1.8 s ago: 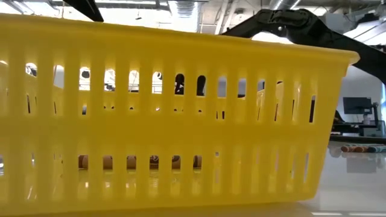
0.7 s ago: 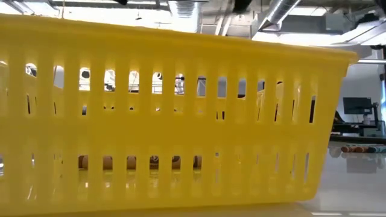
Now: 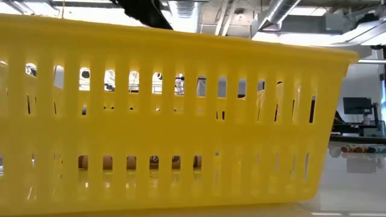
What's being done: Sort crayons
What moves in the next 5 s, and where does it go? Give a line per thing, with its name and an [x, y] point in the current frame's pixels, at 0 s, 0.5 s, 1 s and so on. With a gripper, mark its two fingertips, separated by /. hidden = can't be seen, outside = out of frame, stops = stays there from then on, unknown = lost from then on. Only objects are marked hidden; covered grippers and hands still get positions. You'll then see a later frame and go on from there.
yellow slotted basket: [164, 117] [164, 117] [164, 117] [164, 117] [164, 112] [167, 94] [195, 101] [218, 116] [218, 116] [218, 116] [248, 117]
brown crayon: [139, 162] [139, 162] [139, 162] [139, 162] [139, 160] [148, 152] [177, 155] [202, 165] [202, 165] [202, 165] [234, 164]
left gripper: [162, 31]/[174, 31] [172, 66]/[184, 75] [160, 81]/[180, 90] outside outside [29, 78]/[66, 79] [49, 74]/[80, 79] [54, 69]/[90, 65] outside [42, 39]/[78, 39] [106, 56]/[132, 54]

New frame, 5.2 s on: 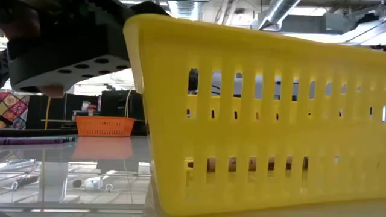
left gripper: [136, 63]/[157, 60] [133, 42]/[167, 34] [161, 23]/[182, 22] [137, 33]/[154, 35] [103, 48]/[120, 50] [72, 61]/[89, 65] [73, 61]/[89, 65] [73, 60]/[90, 65] [74, 61]/[90, 65] [74, 61]/[91, 66] [80, 61]/[100, 65]
right gripper: outside outside [297, 45]/[311, 45] [271, 64]/[286, 63] [240, 85]/[258, 83] [212, 106]/[232, 103] [204, 108]/[224, 108] [196, 111]/[217, 113] [194, 109]/[215, 109] [196, 96]/[217, 95] [202, 69]/[220, 74]

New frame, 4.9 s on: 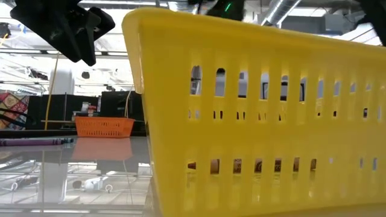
left gripper: [76, 61]/[92, 66] [91, 58]/[122, 64] [106, 55]/[151, 62] [121, 51]/[181, 60] [128, 69]/[194, 89] [132, 84]/[194, 102] [140, 99]/[194, 112] [139, 107]/[188, 117] [141, 121]/[182, 125] [142, 124]/[181, 127] [152, 118]/[191, 119]

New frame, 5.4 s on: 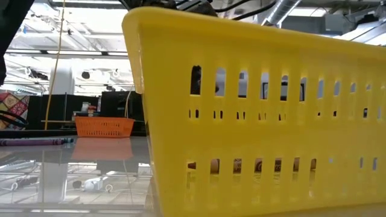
brown crayon: hidden hidden hidden hidden hidden hidden [218, 81] [247, 33] [267, 146] [271, 177] [272, 178]
left gripper: [163, 112]/[202, 112] [152, 98]/[204, 102] [118, 80]/[202, 93] [124, 96]/[205, 99] [150, 91]/[211, 95] [176, 86]/[216, 91] [202, 81]/[222, 87] [235, 41]/[258, 39] [222, 45]/[261, 40] [143, 64]/[179, 61] [50, 83]/[79, 85]

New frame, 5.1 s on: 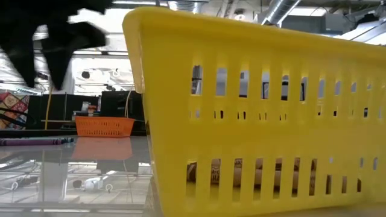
brown crayon: hidden hidden hidden hidden hidden [132, 58] [201, 27] [232, 43] [232, 47] [253, 98] [283, 174]
left gripper: [31, 87]/[59, 90] [33, 79]/[41, 70] [34, 71]/[24, 49] [39, 80]/[33, 66] [60, 81]/[61, 74] [138, 51]/[151, 46] [193, 24]/[214, 17] [228, 43]/[256, 30] [226, 48]/[256, 33] [220, 46]/[266, 32] [209, 37]/[266, 27]
right gripper: outside outside [355, 54]/[369, 57] [355, 54]/[369, 57] [354, 54]/[369, 57] [359, 51]/[371, 54] [381, 39]/[385, 42] [372, 46]/[381, 49] [359, 54]/[373, 57] [356, 54]/[371, 57] [354, 46]/[370, 49]

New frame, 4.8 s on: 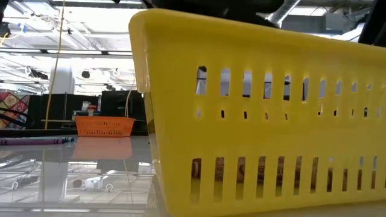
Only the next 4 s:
left gripper: [211, 42]/[280, 30] [205, 29]/[244, 22] [173, 39]/[194, 34] [132, 58]/[146, 53] [120, 51]/[139, 44] [111, 54]/[127, 43] [106, 54]/[121, 43] [106, 55]/[123, 44] [107, 54]/[125, 42]
right gripper: [356, 54]/[371, 57] [352, 34]/[368, 36] [326, 32]/[339, 32] [286, 39]/[295, 39] [249, 39]/[259, 39] [231, 69]/[244, 69] [228, 96]/[246, 99] [223, 108]/[246, 112] [224, 115]/[246, 118]

